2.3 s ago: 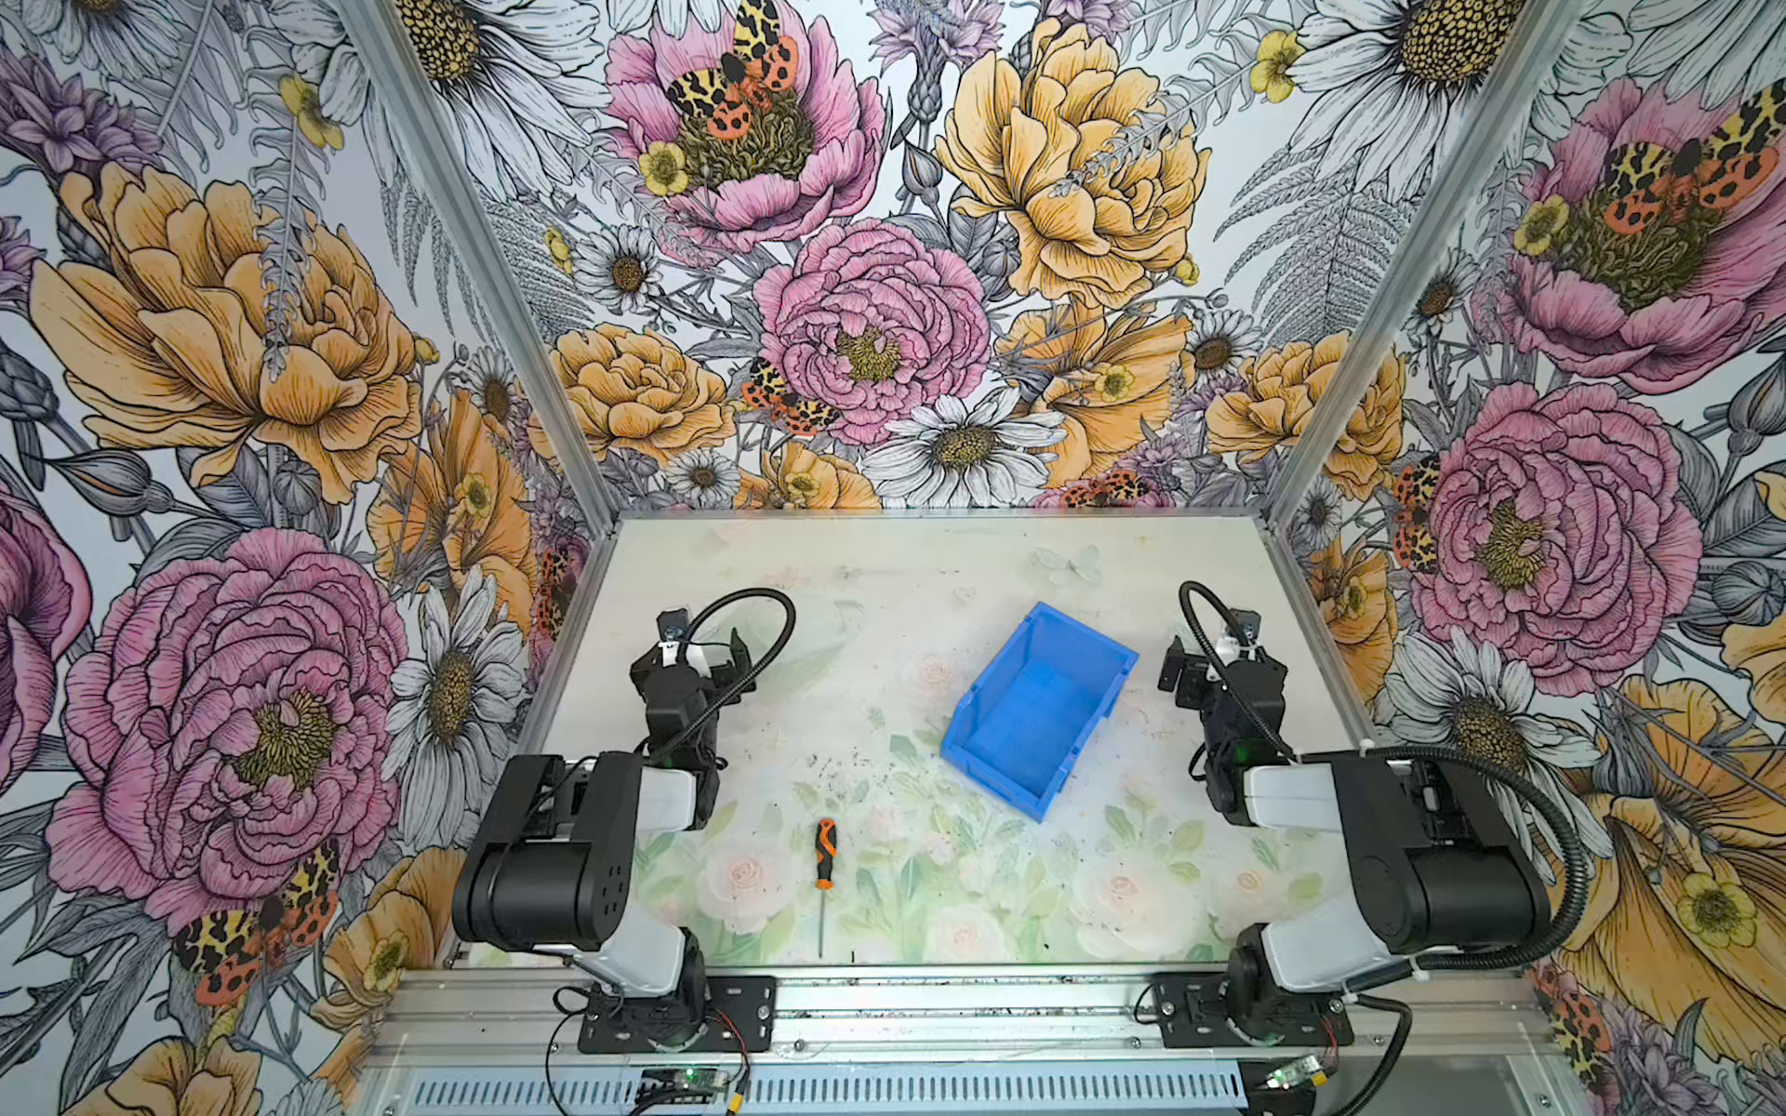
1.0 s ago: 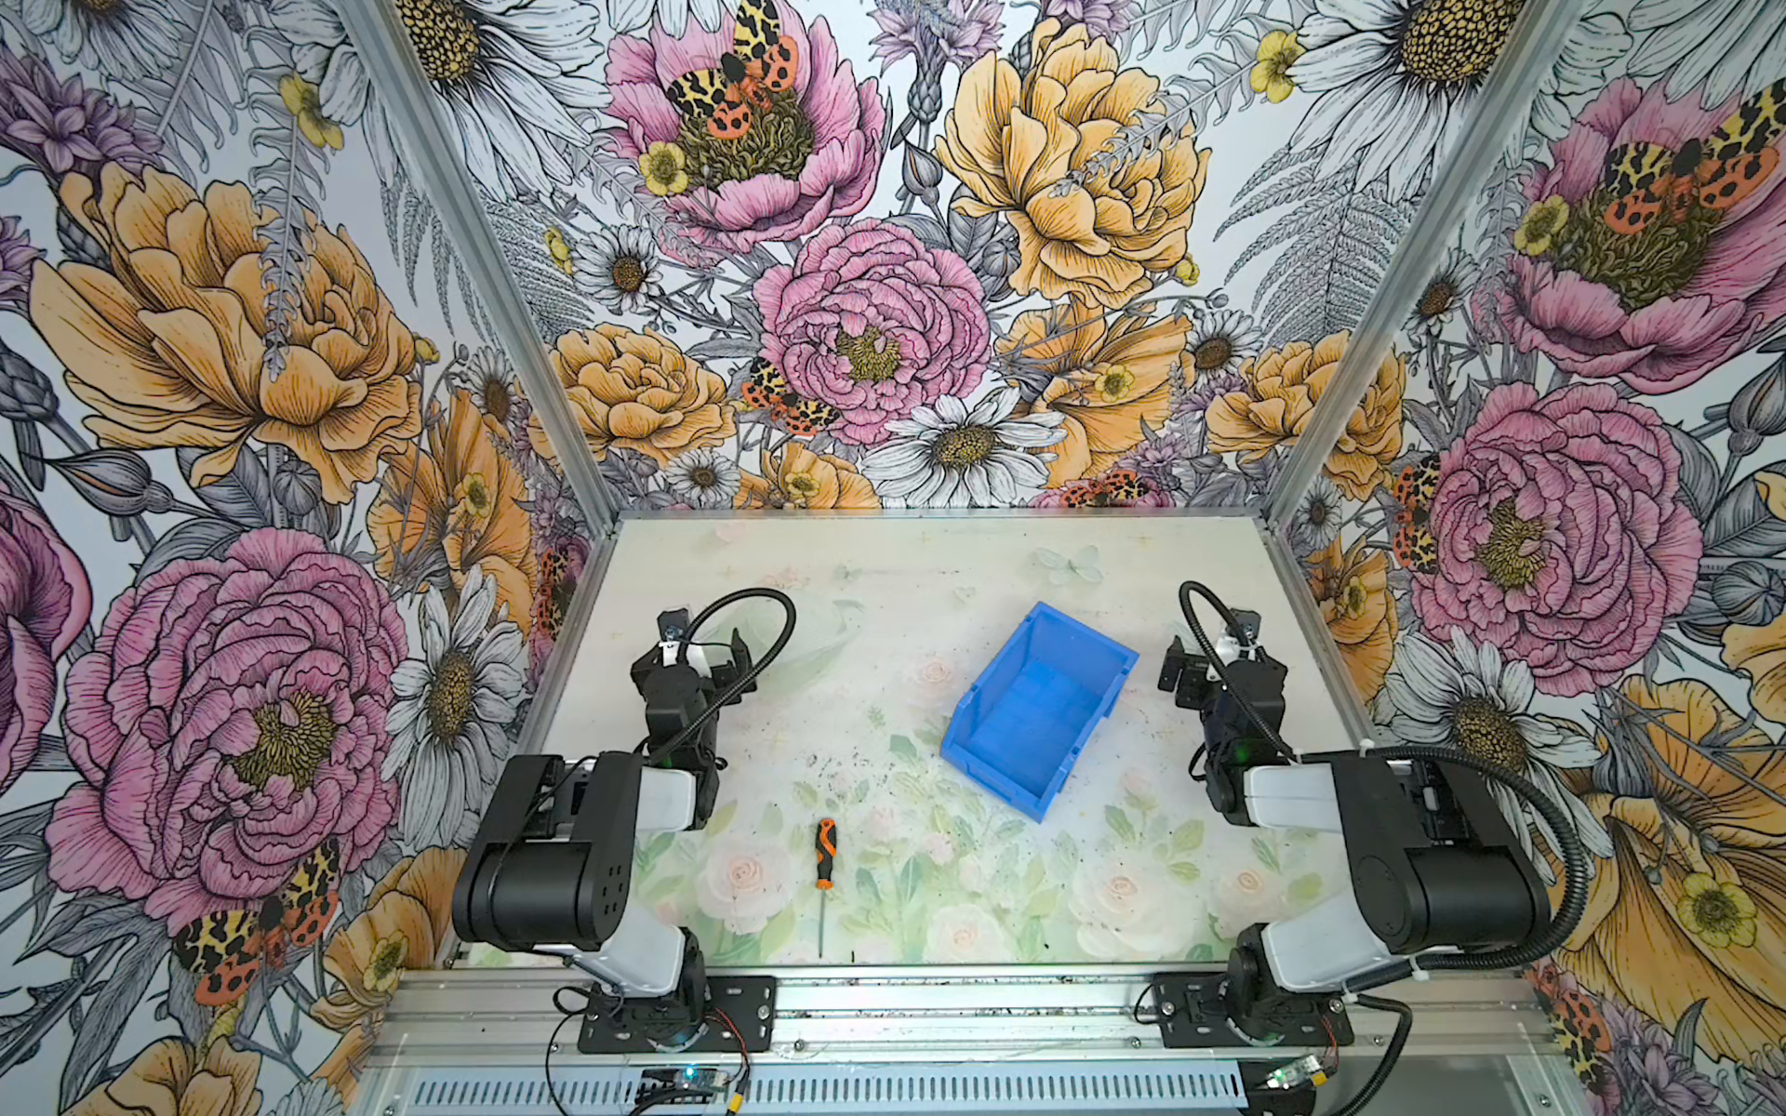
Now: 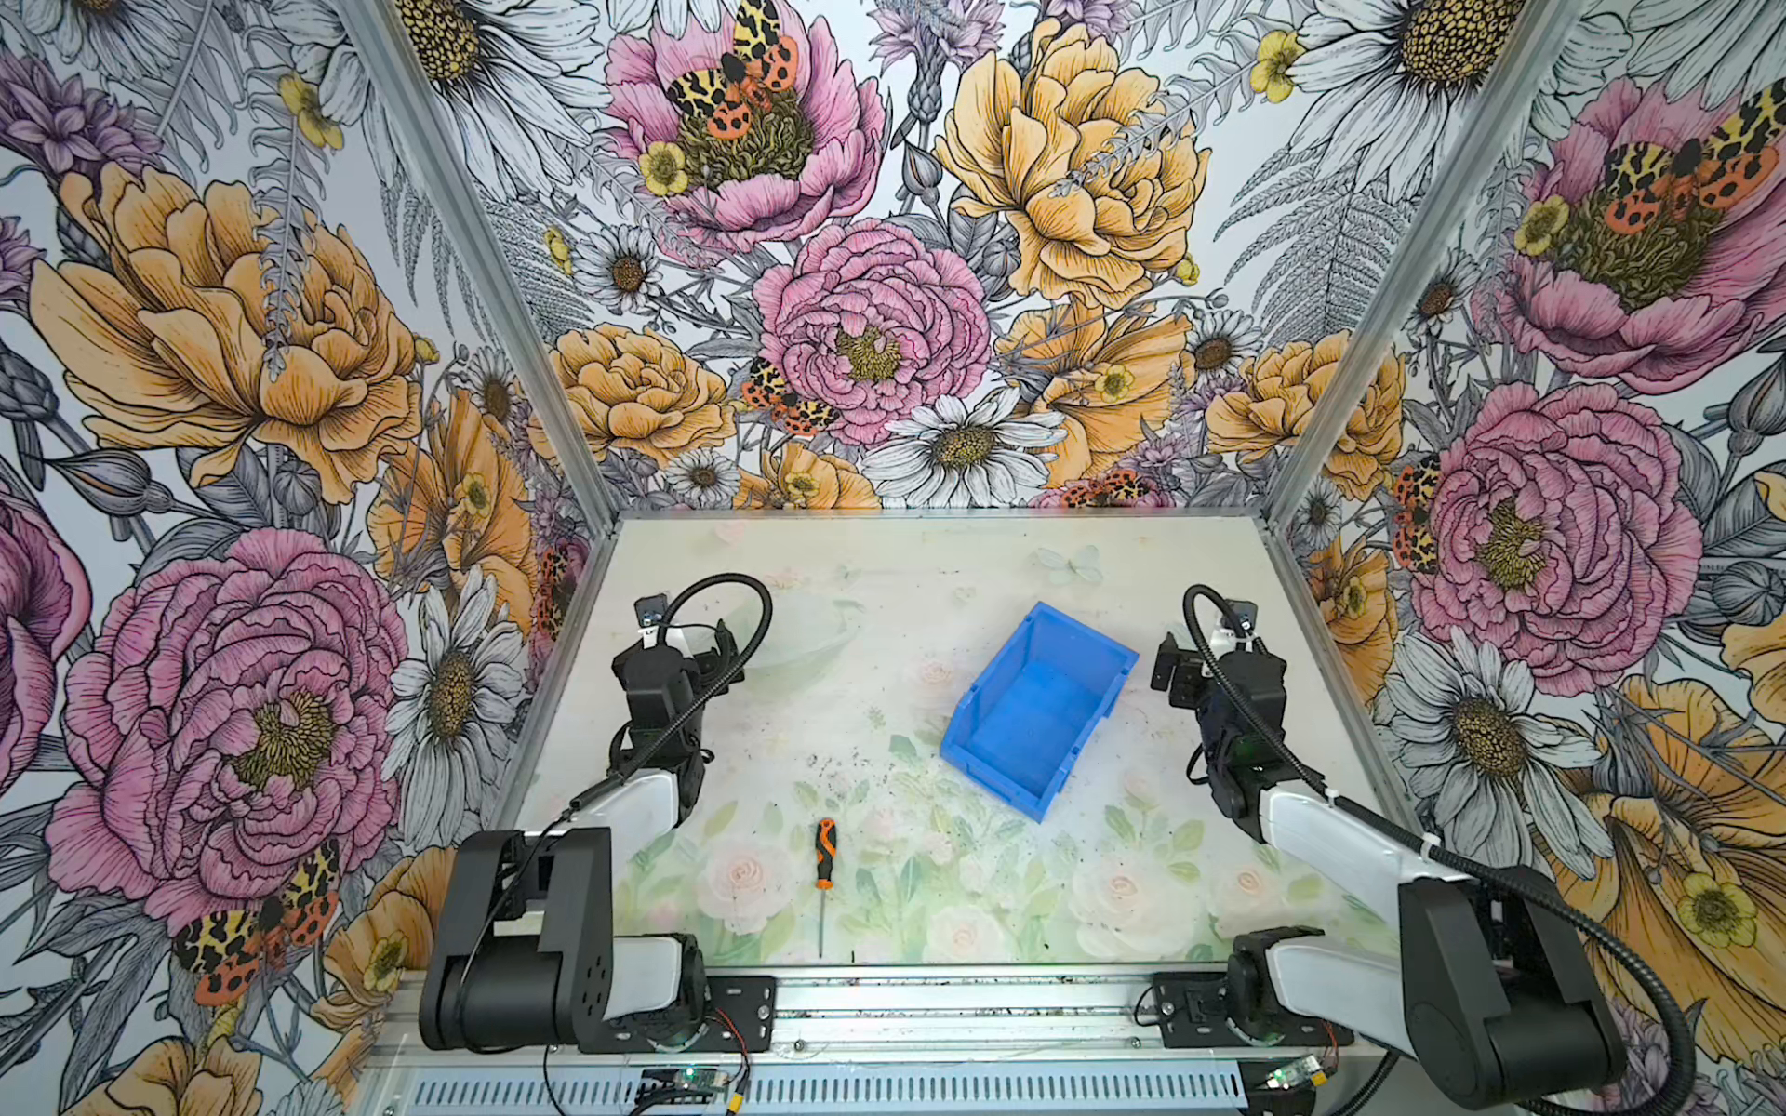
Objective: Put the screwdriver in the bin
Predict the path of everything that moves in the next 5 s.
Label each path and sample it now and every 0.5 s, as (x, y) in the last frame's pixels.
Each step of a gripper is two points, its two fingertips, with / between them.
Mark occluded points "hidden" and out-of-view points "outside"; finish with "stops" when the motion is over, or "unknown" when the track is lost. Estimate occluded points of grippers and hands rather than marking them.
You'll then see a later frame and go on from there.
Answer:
orange and black screwdriver: (823, 879) (823, 879) (823, 879) (823, 879) (823, 879) (823, 879) (827, 879) (865, 823) (945, 726) (1011, 686) (1027, 699)
left gripper: (650, 625)/(723, 622) (699, 627)/(772, 627) (746, 706)/(819, 703) (785, 796)/(855, 791) (791, 848)/(847, 845) (797, 853)/(844, 852) (812, 854)/(843, 854) (855, 796)/(880, 798) (940, 700)/(963, 705) (1010, 662)/(1032, 672) (1027, 677)/(1049, 688)
right gripper: (1166, 633)/(1236, 636) (1141, 640)/(1208, 648) (1108, 643)/(1172, 647) (1076, 648)/(1138, 647) (1058, 661)/(1119, 654) (1055, 661)/(1116, 653) (1057, 661)/(1118, 655) (1076, 656)/(1138, 652) (1118, 642)/(1181, 646) (1149, 638)/(1213, 645) (1154, 646)/(1218, 652)

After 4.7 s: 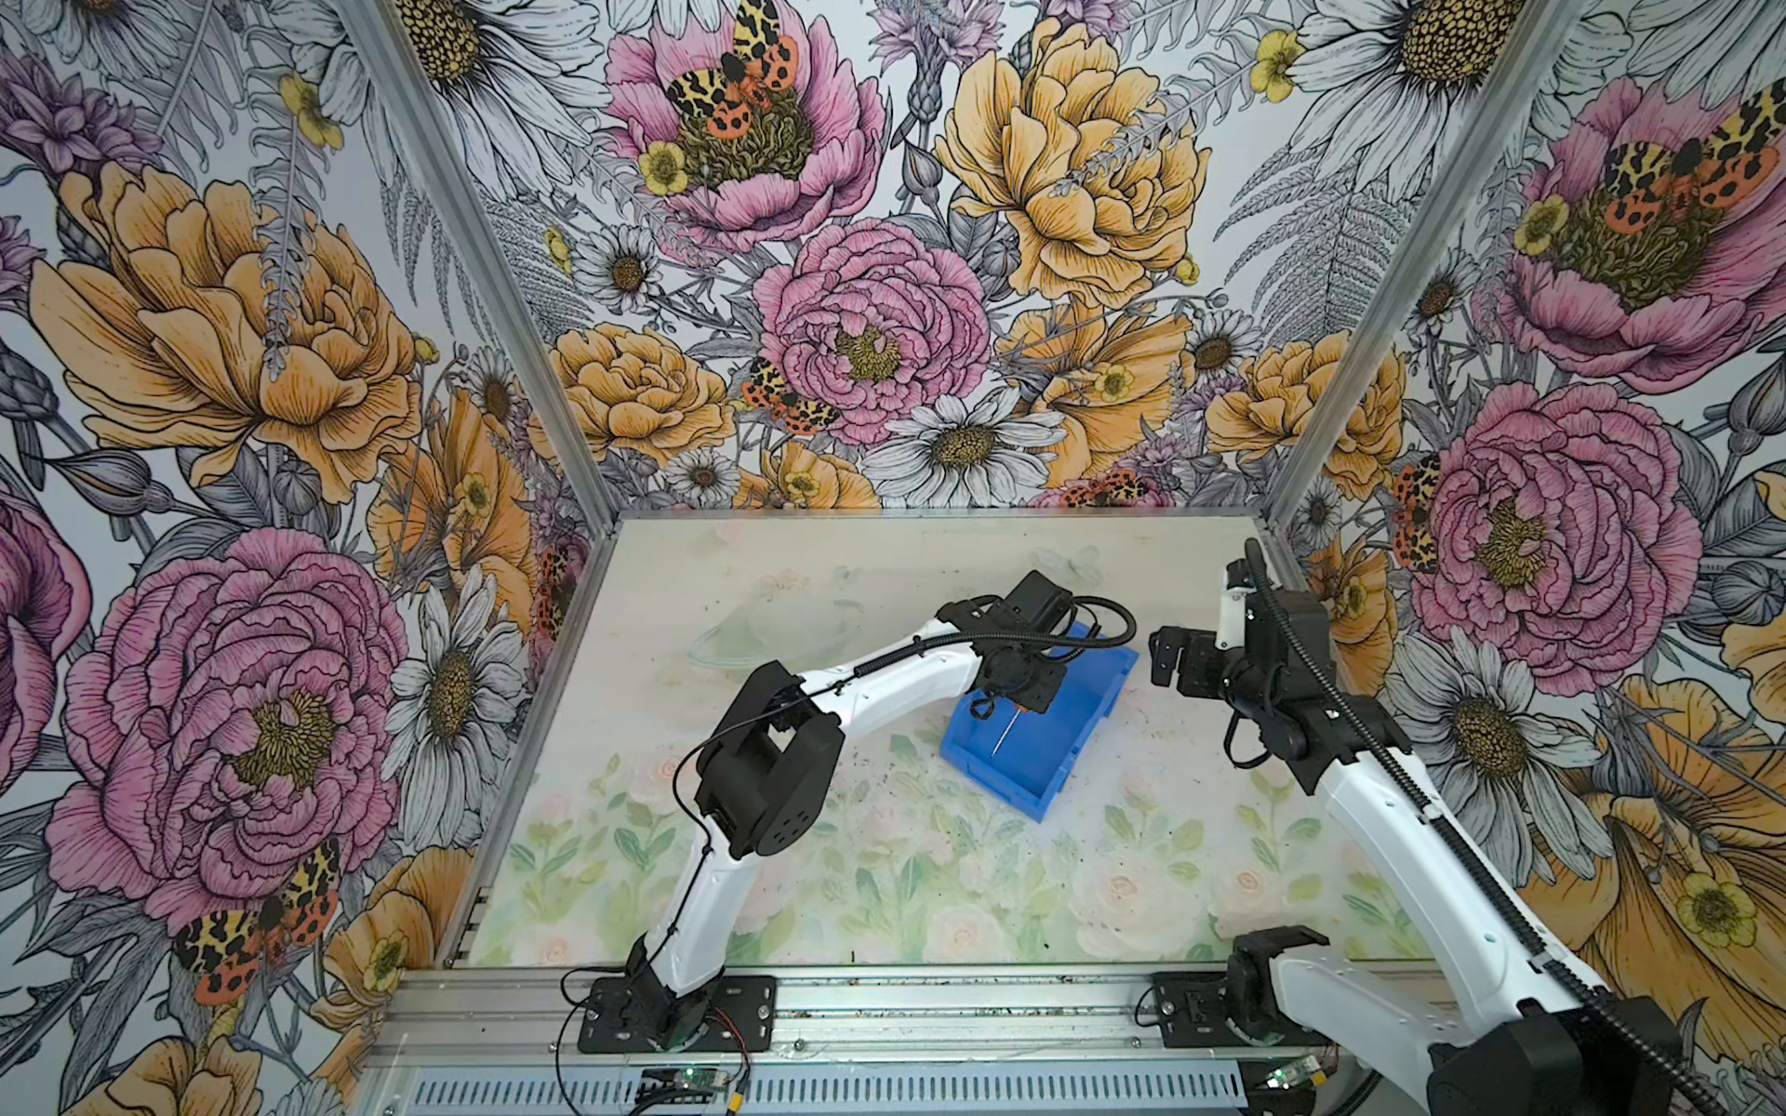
orange and black screwdriver: (1024, 697) (1030, 700) (1038, 706) (1042, 702) (1051, 706) (1059, 722) stops
left gripper: (1024, 675)/(1046, 686) (1030, 678)/(1052, 689) (1038, 686)/(1061, 697) (1042, 682)/(1064, 694) (1051, 686)/(1073, 697) (1058, 701)/(1080, 712) (1060, 713)/(1082, 724) (1056, 712)/(1088, 725) (1052, 697)/(1093, 713) (1045, 656)/(1104, 675) (928, 665)/(989, 682)
right gripper: (1153, 642)/(1217, 647) (1155, 650)/(1219, 656) (1158, 653)/(1222, 658) (1162, 657)/(1226, 664) (1175, 663)/(1239, 672) (1192, 671)/(1256, 682) (1194, 677)/(1258, 688) (1194, 678)/(1259, 689) (1194, 676)/(1259, 687) (1192, 670)/(1256, 684) (1213, 660)/(1275, 679)

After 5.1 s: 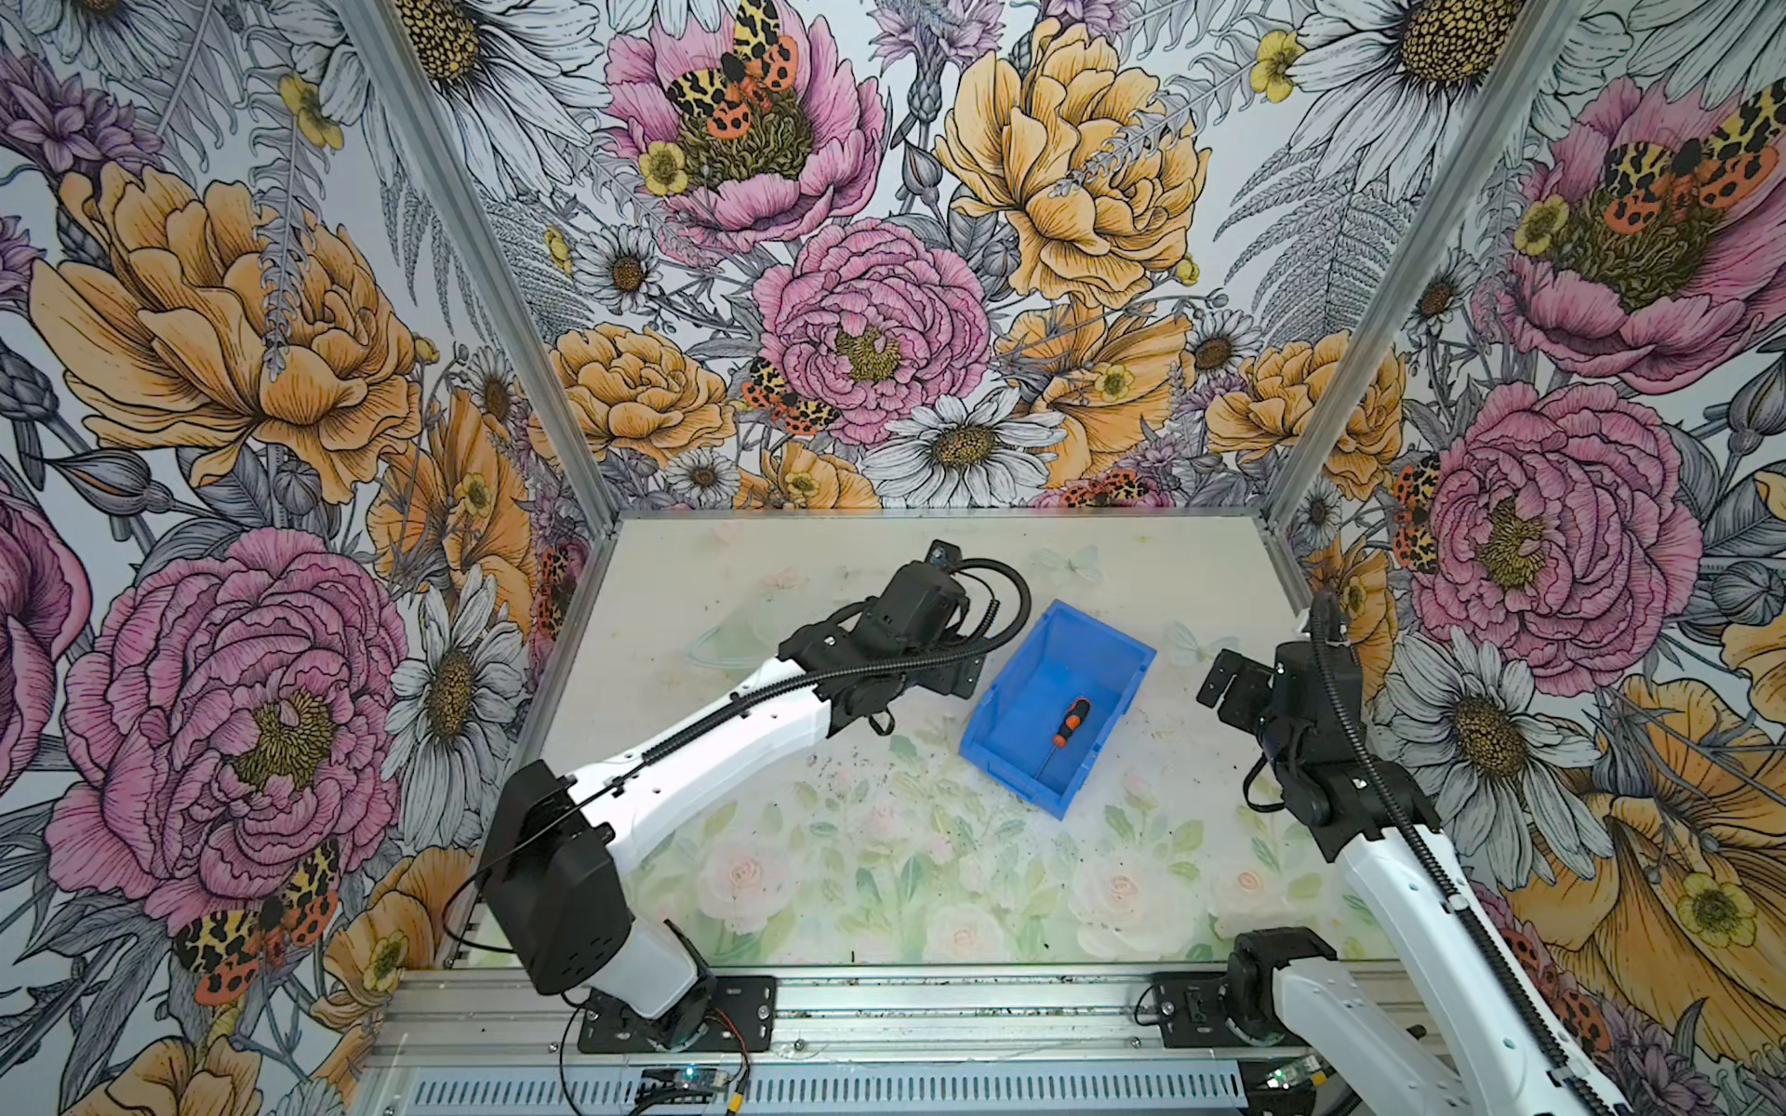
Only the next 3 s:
left gripper: (910, 667)/(971, 684) (759, 653)/(823, 656) (696, 658)/(766, 655) (673, 656)/(743, 653) (664, 644)/(735, 641) stops
right gripper: (1217, 658)/(1278, 678) (1208, 664)/(1273, 681) (1183, 663)/(1250, 672) (1168, 657)/(1235, 661) (1167, 645)/(1234, 648) stops

